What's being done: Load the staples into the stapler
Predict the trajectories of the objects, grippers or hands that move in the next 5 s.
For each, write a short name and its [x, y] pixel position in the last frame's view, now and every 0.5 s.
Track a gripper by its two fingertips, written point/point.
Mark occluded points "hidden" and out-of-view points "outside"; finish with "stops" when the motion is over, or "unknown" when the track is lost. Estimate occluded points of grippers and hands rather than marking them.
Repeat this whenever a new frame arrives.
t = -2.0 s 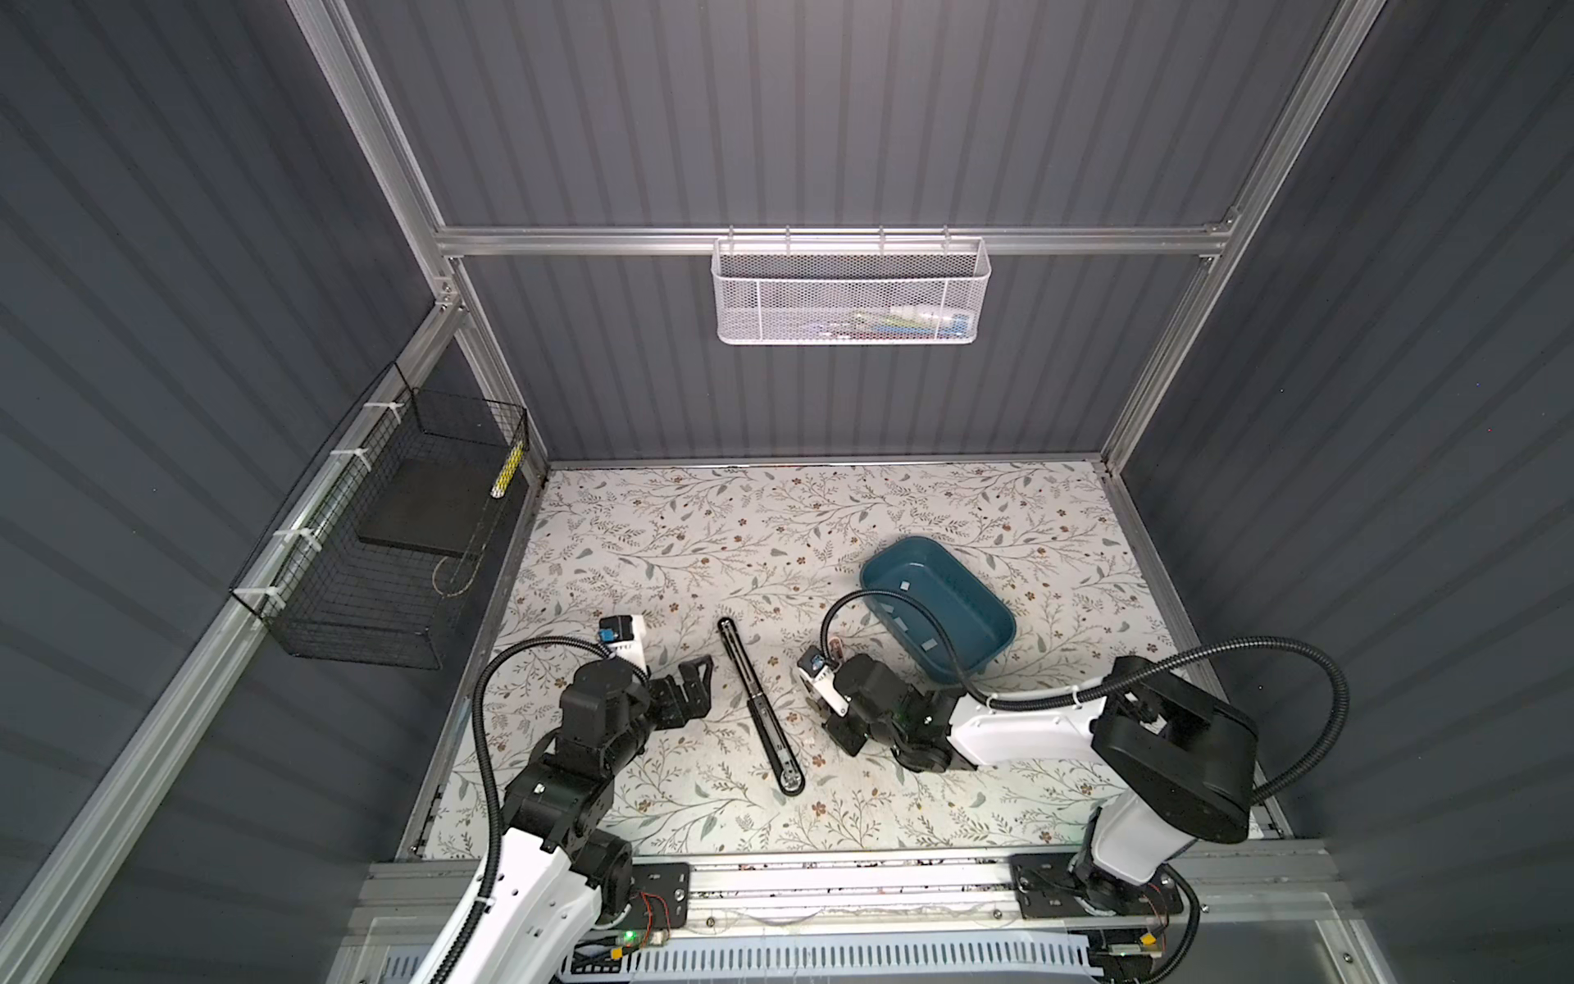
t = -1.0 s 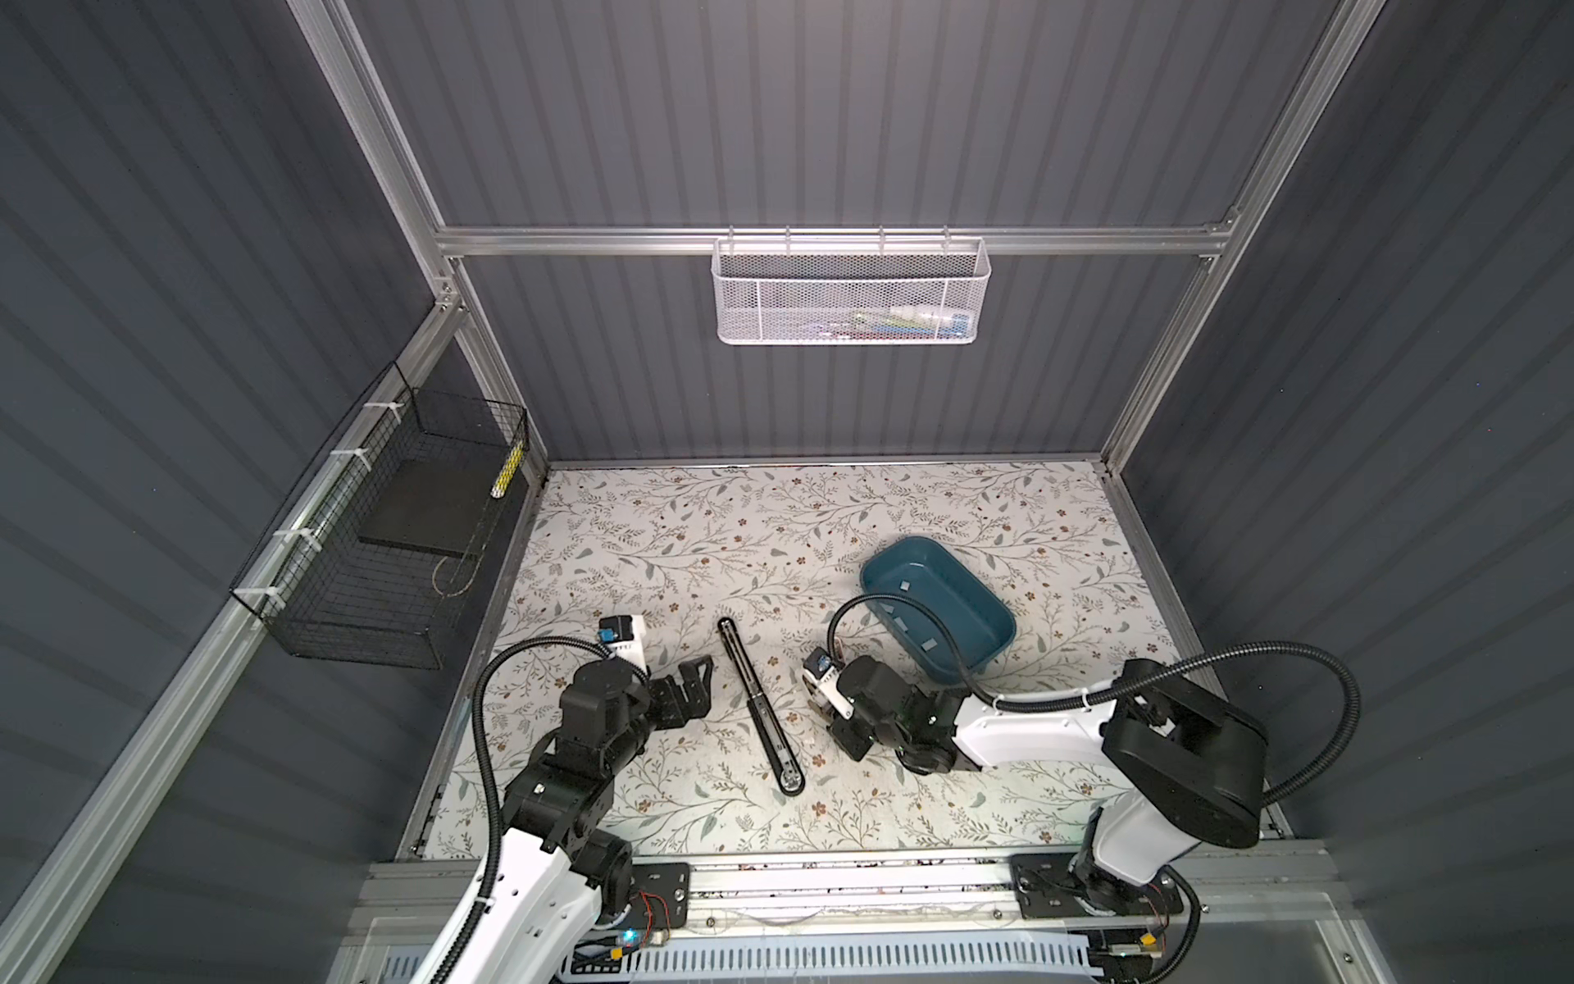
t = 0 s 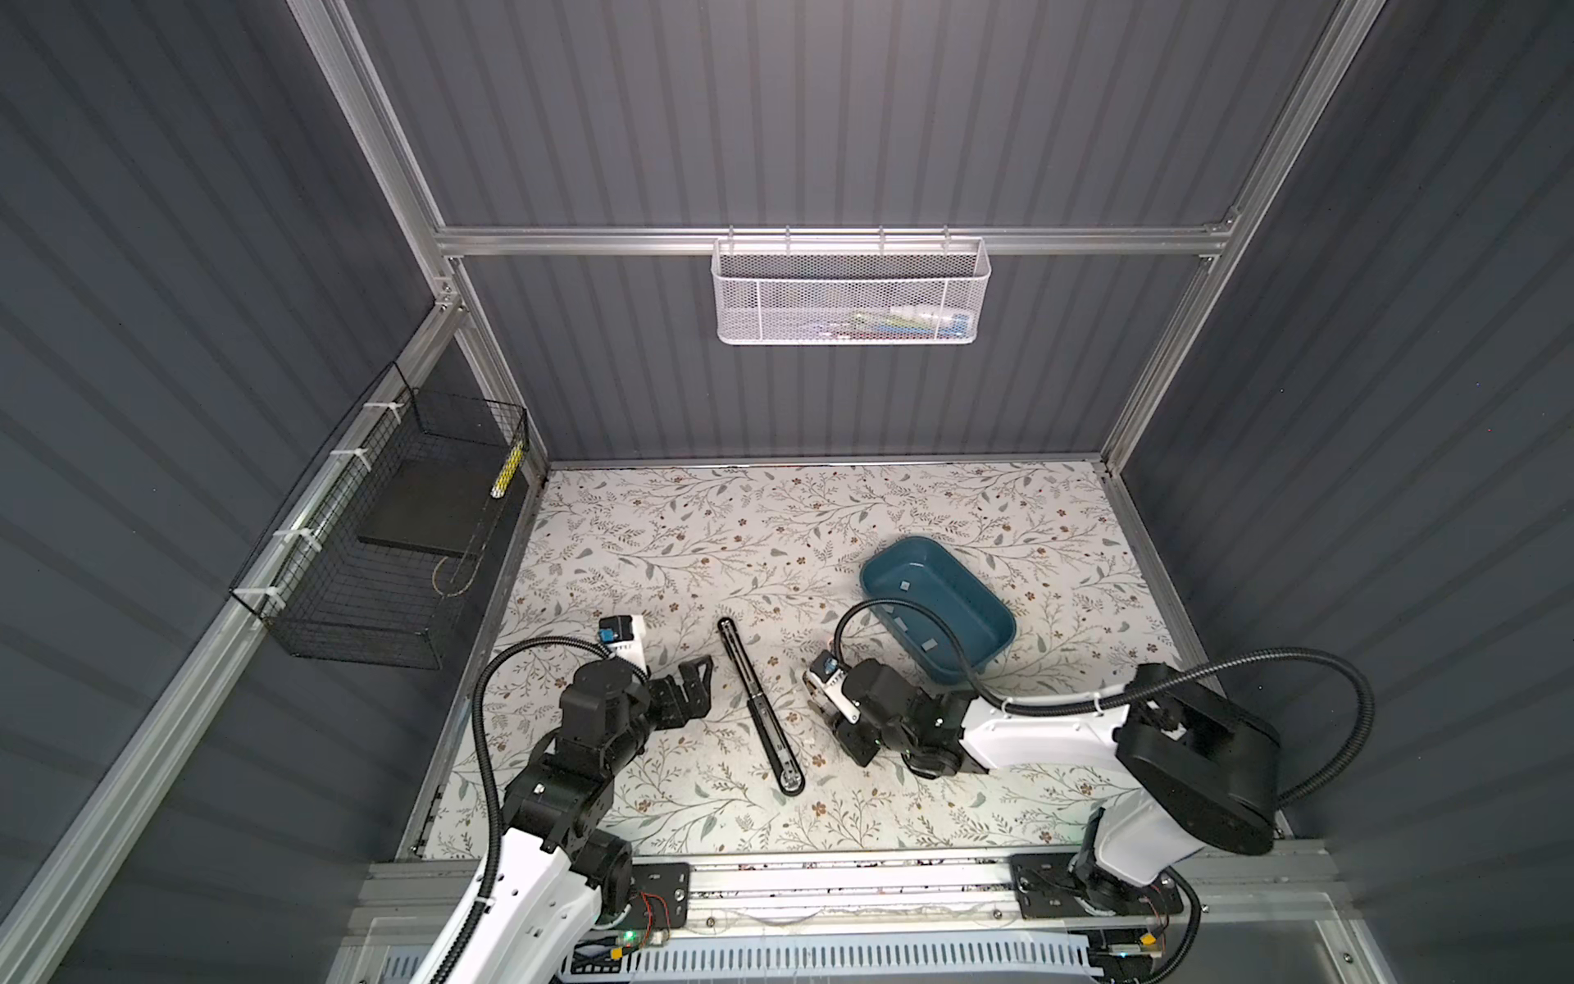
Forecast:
robot's left gripper: [651, 670]/[709, 661] [648, 670]/[707, 659] [639, 590]/[703, 581] [626, 575]/[694, 571] [626, 552]/[696, 549] stops
robot's right gripper: [827, 723]/[842, 706] [852, 685]/[863, 676] [949, 610]/[963, 612] [951, 585]/[961, 587] [950, 653]/[958, 654] [898, 677]/[906, 677] [893, 651]/[907, 650] [874, 607]/[892, 601] stops

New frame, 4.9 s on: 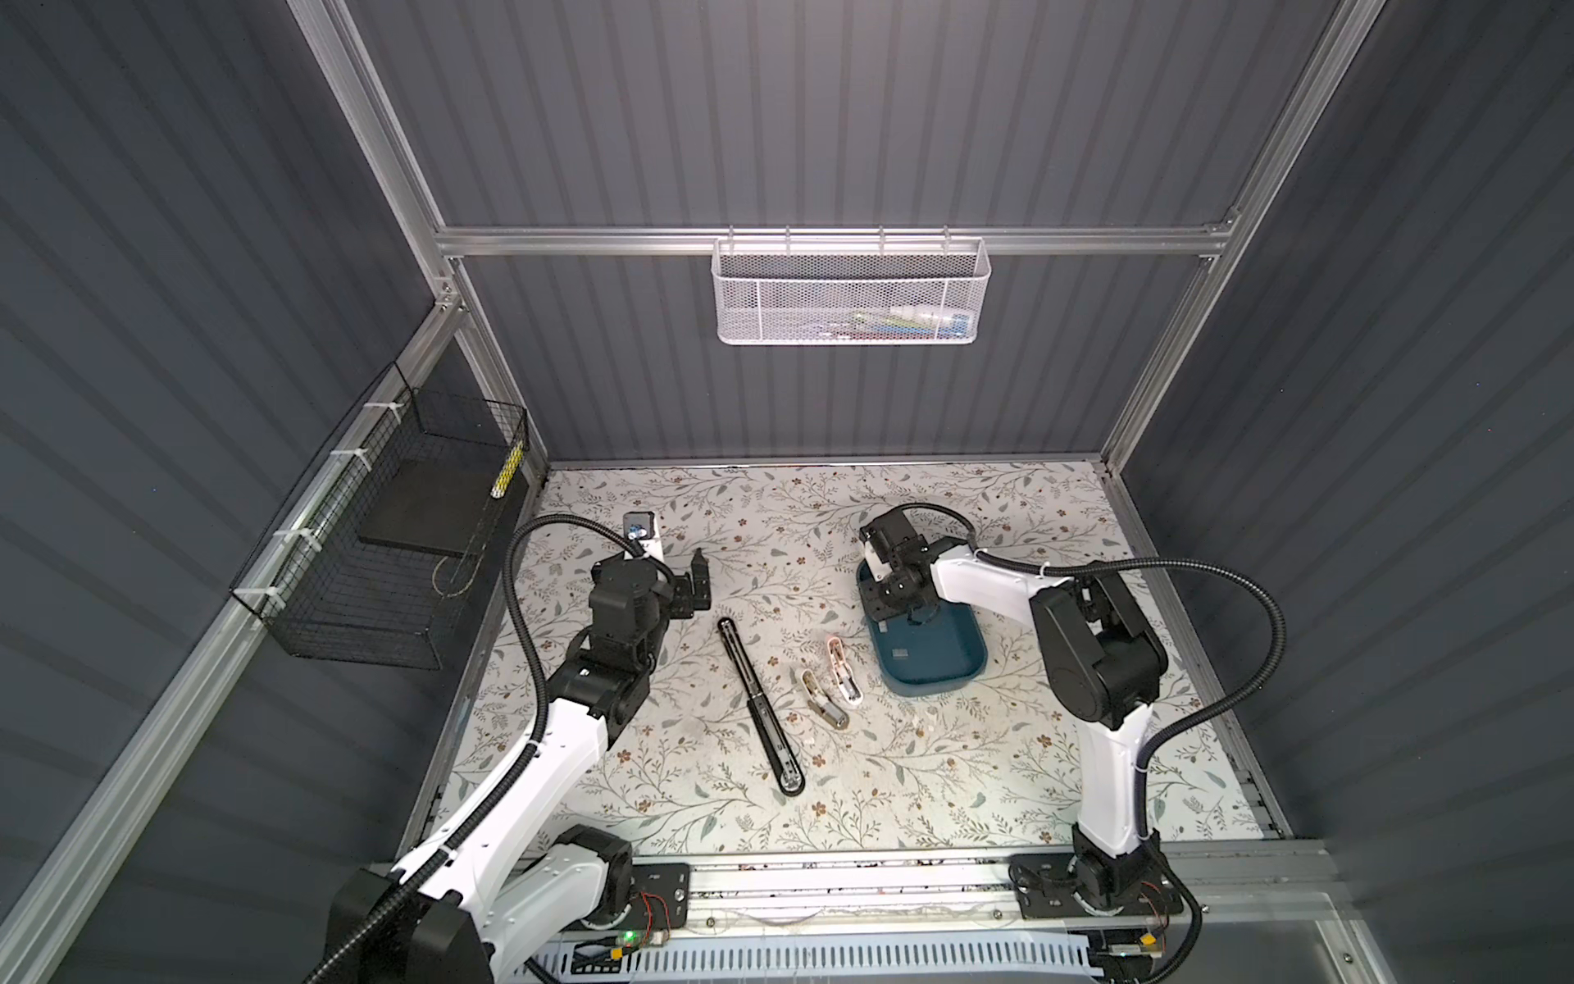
robot's left gripper: [629, 552]/[698, 552] [629, 552]/[698, 551] [633, 552]/[701, 553] [634, 553]/[702, 553] [634, 552]/[702, 553] [634, 557]/[702, 556] [647, 639]/[708, 626] [664, 648]/[720, 639] [674, 662]/[730, 657] stops
robot's right gripper: [869, 608]/[887, 601] [870, 596]/[877, 594] [891, 612]/[904, 610] [893, 612]/[903, 610] [892, 609]/[901, 608] [896, 608]/[902, 607] [911, 588]/[917, 586] [872, 629]/[879, 626] [849, 657]/[855, 654] [837, 682]/[842, 678] [843, 673]/[847, 671]

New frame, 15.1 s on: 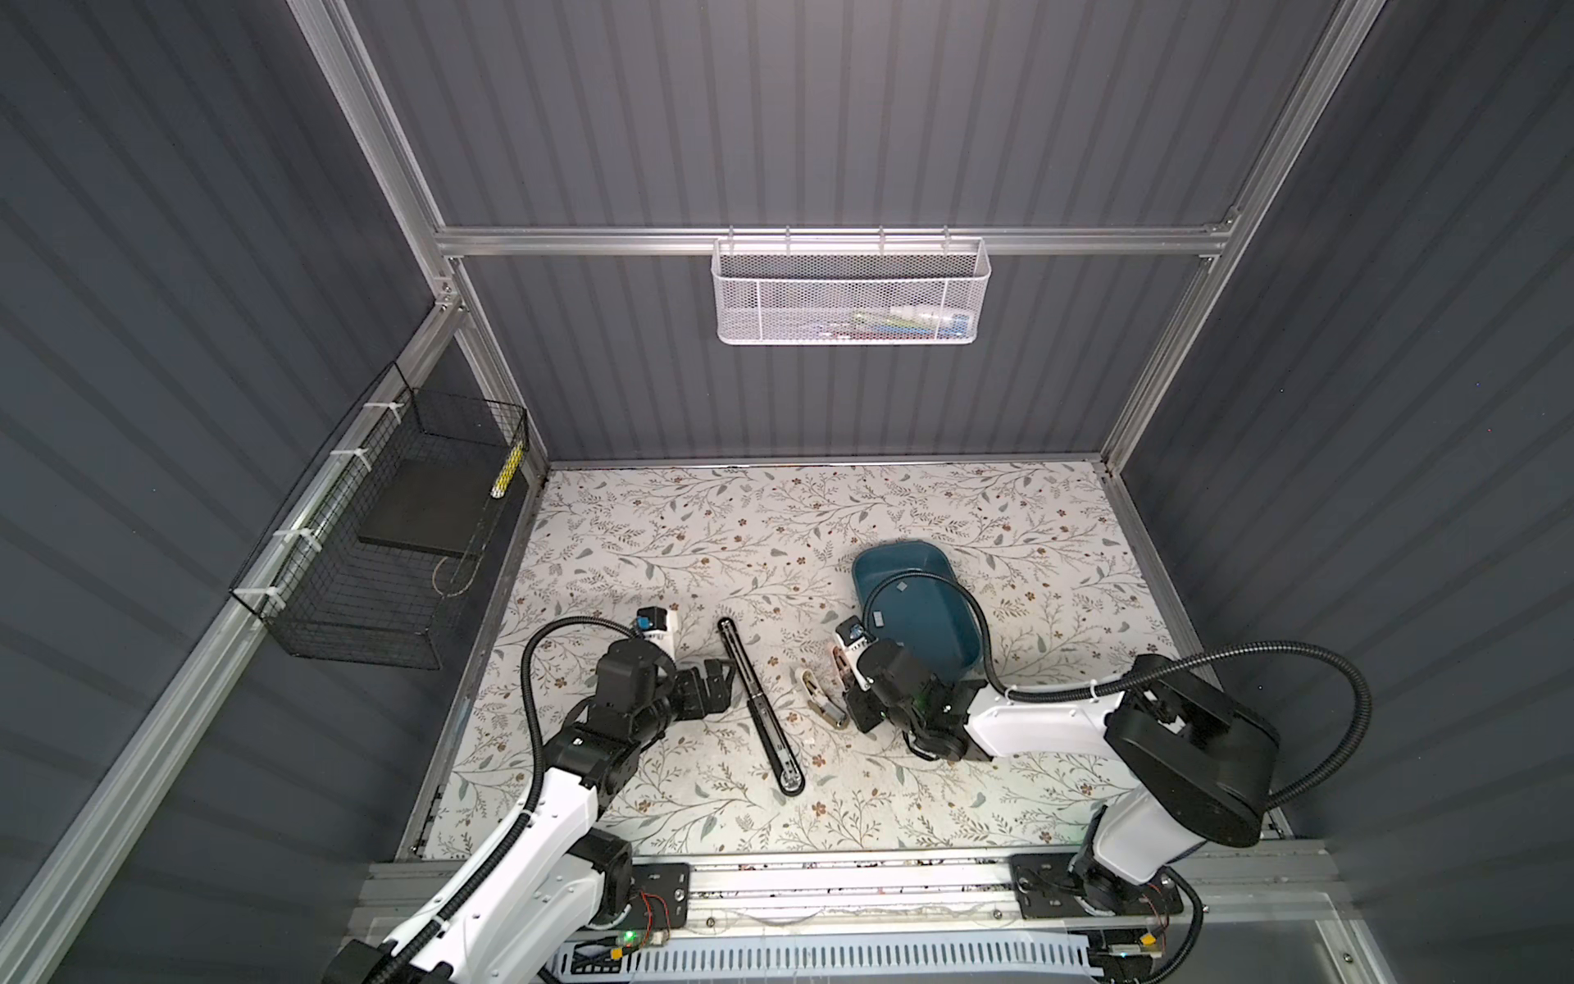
robot's right gripper: [846, 679]/[850, 675] [847, 681]/[851, 678] [848, 685]/[856, 680] [853, 695]/[865, 687] [852, 695]/[869, 684] [853, 677]/[863, 672] [857, 682]/[865, 678] [833, 688]/[861, 669] [784, 769]/[811, 741] [767, 773]/[794, 745] [770, 767]/[783, 754]

